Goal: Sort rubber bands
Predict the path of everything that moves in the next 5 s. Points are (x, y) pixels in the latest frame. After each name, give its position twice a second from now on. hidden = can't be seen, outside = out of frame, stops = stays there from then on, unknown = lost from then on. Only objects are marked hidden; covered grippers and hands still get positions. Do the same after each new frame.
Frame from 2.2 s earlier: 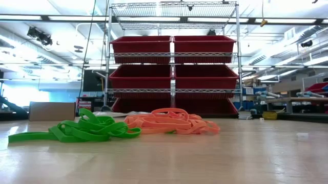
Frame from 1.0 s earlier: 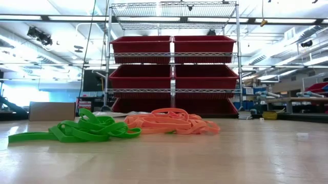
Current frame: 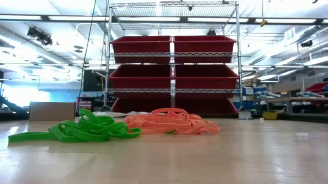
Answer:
clear plastic bag of teal rubber bands: hidden hidden (214, 12) (220, 12) (225, 13) (205, 21) (221, 14) (216, 19) (216, 19) (219, 18) (209, 18)

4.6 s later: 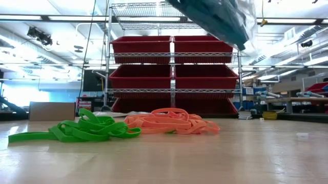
clear plastic bag of teal rubber bands: (219, 18) (206, 18) (193, 19) (182, 19) hidden hidden hidden (203, 17) (189, 23) (203, 12) hidden

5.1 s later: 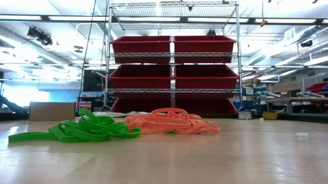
clear plastic bag of teal rubber bands: hidden hidden hidden (211, 15) (209, 17) (214, 15) (213, 15) (211, 16) (205, 17) (201, 21) (202, 26)

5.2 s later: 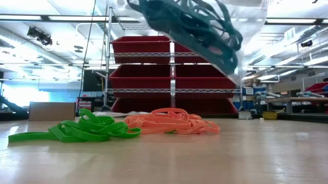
clear plastic bag of teal rubber bands: (202, 29) (180, 24) hidden hidden hidden hidden hidden hidden hidden (210, 7) (204, 15)

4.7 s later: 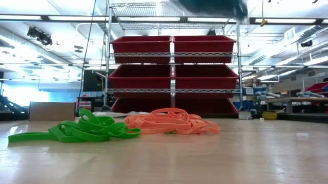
clear plastic bag of teal rubber bands: (210, 7) (201, 21) (193, 30) (188, 35) (185, 38) (184, 39) (180, 39) (202, 24) (197, 25) (201, 21) (200, 21)

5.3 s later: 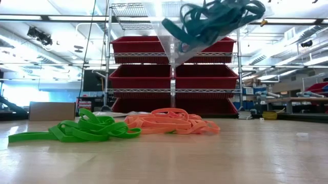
clear plastic bag of teal rubber bands: (200, 23) (196, 23) (169, 31) (186, 25) (198, 21) (204, 21) (210, 20) (206, 21) (203, 21) (202, 22) (201, 24)

